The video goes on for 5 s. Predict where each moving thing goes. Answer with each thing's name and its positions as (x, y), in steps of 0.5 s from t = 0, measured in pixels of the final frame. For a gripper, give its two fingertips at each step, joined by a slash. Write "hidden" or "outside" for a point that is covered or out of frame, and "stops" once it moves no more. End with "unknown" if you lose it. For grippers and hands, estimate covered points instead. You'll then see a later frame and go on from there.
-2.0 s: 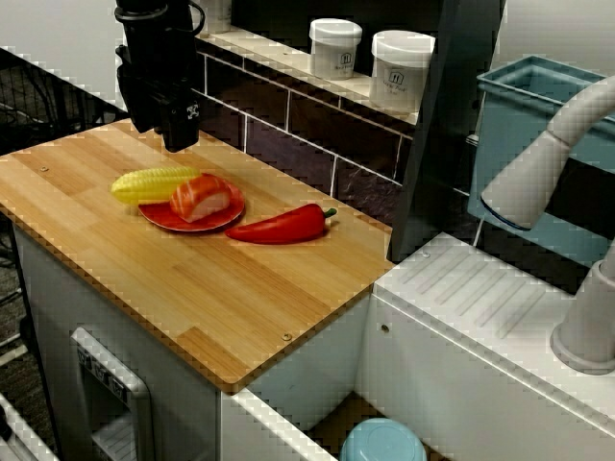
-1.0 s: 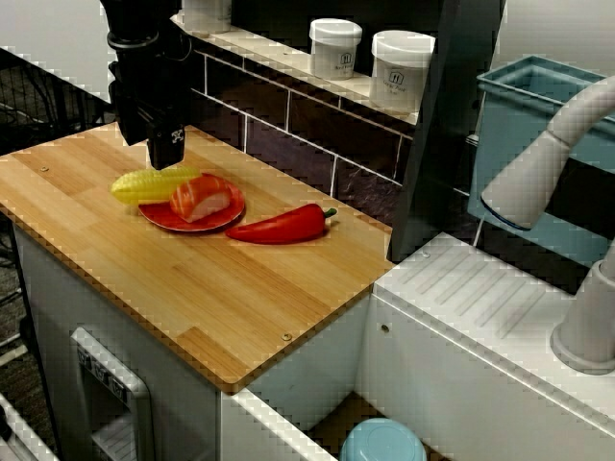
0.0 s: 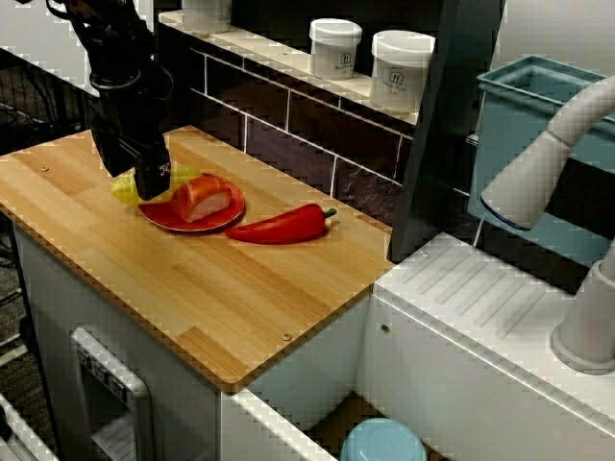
yellow toy corn cob: (156, 185) (156, 185) (156, 183) (156, 165) (156, 147) (166, 151) (186, 163) (215, 203) (231, 231) (246, 260) (245, 265)
black robot gripper: (153, 196)/(118, 173) (161, 202)/(122, 177) (158, 205)/(128, 181) (153, 185)/(129, 162) (149, 165)/(130, 143) (152, 170)/(142, 145) (160, 182)/(159, 157) (180, 219)/(201, 188) (198, 251)/(219, 218) (216, 284)/(237, 249) (200, 293)/(223, 240)

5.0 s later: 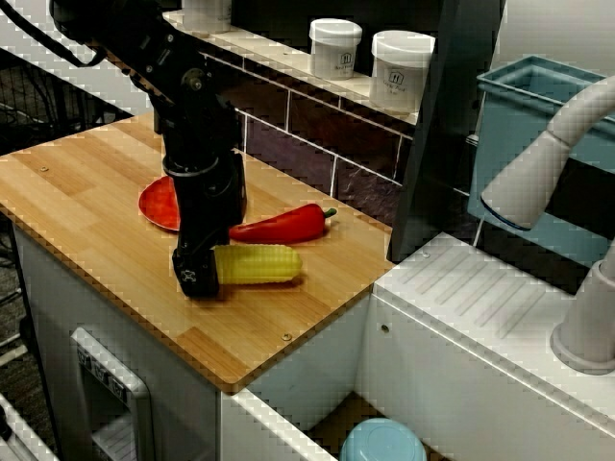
toy salmon sushi: hidden (205, 197) (205, 197) (205, 197) (205, 197) (205, 197) (205, 197) (203, 197) (199, 196) (161, 138) (113, 113)
black robot gripper: (200, 293)/(223, 240) (179, 234)/(192, 184) (179, 186)/(166, 156) (200, 190)/(179, 162) (220, 194)/(191, 168) (224, 200)/(192, 176) (217, 208)/(184, 183) (213, 212)/(182, 187) (205, 221)/(178, 194) (170, 159)/(141, 137) (122, 132)/(91, 110)

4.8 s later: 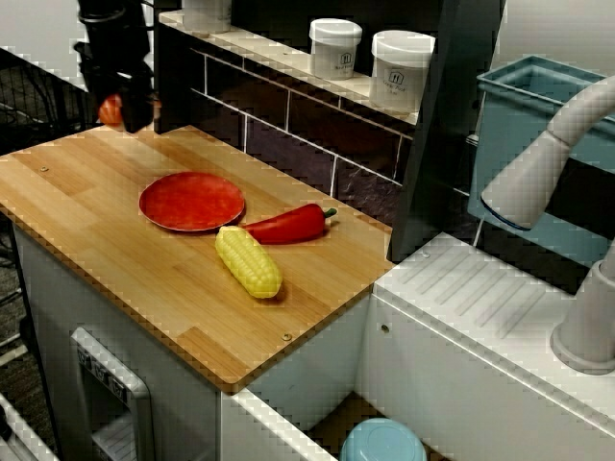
toy salmon sushi: (129, 110) (89, 116) (67, 125) (73, 137) (79, 150) (82, 151) (86, 152) stops
black robot gripper: (138, 129)/(107, 108) (97, 136)/(68, 114) (75, 144)/(47, 122) (82, 155)/(51, 134) (89, 165)/(55, 146) (122, 152)/(88, 133) (154, 138)/(121, 120) (204, 145)/(171, 124) (266, 165)/(231, 140) (292, 187)/(256, 159) (294, 210)/(258, 181)

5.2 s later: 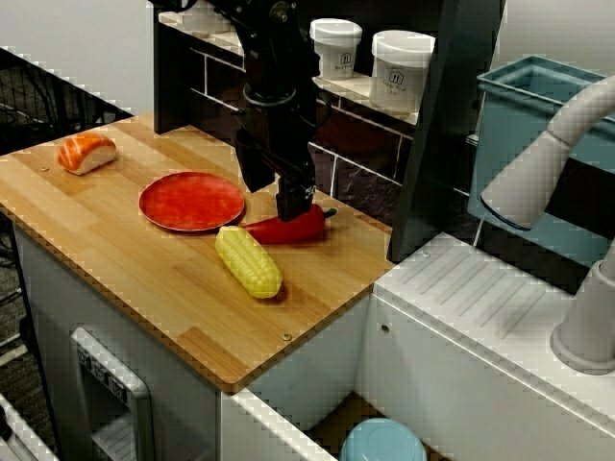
red toy chili pepper: (286, 227) (286, 227) (284, 225) (256, 188) (212, 136) (169, 93) (167, 49) (176, 13) (182, 8) (175, 0) (168, 0)
black robot gripper: (293, 217)/(258, 187) (296, 239)/(262, 209) (293, 247)/(269, 222) (266, 207)/(242, 186) (225, 152)/(199, 133) (179, 111)/(154, 93) (176, 67)/(151, 48) (184, 28)/(160, 9) (189, 22)/(164, 4) (182, 0)/(157, 0) (173, 0)/(149, 0)

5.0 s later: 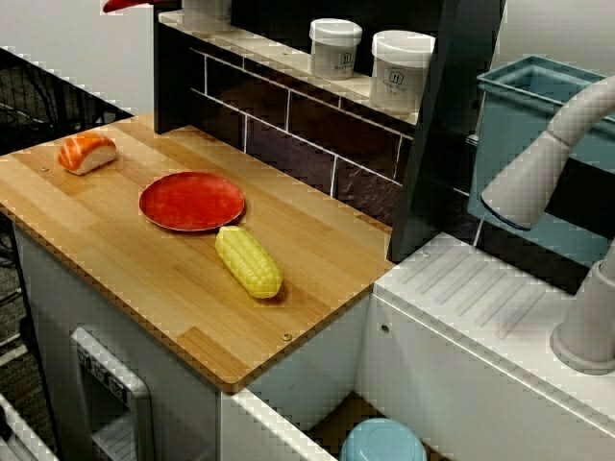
red toy chili pepper: (168, 0) (168, 0) (174, 22) (181, 50) (178, 75) (147, 87) (116, 86) (92, 117) (129, 150) (179, 168) (182, 172)
black robot gripper: (173, 0)/(149, 0) (167, 10)/(149, 0) (174, 36)/(155, 21) (185, 65)/(163, 48) (183, 93)/(159, 72) (151, 107)/(131, 86) (122, 107)/(100, 85) (98, 137)/(77, 113) (136, 171)/(112, 146) (185, 190)/(161, 164) (189, 194)/(165, 169)

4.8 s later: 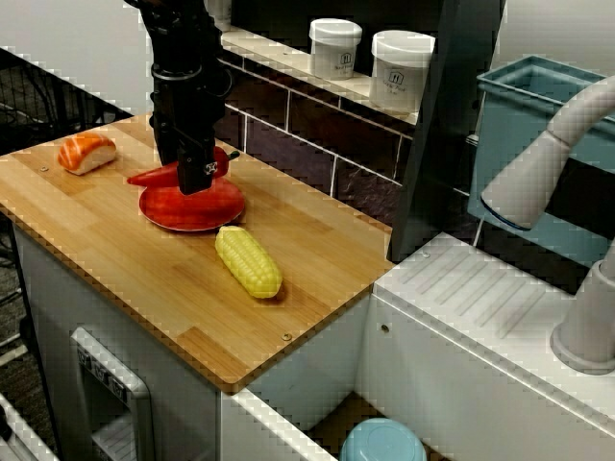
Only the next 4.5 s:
red toy chili pepper: (188, 170) (175, 177) (177, 191) (178, 202) (176, 201) (177, 202) (177, 205) (161, 193) (131, 142) (116, 109)
black robot gripper: (195, 191)/(171, 166) (182, 194)/(157, 170) (177, 186)/(149, 162) (177, 182)/(146, 159) (190, 191)/(160, 170) (205, 194)/(173, 172) (203, 215)/(174, 188) (189, 211)/(161, 183) (161, 159)/(134, 135) (149, 126)/(119, 104)

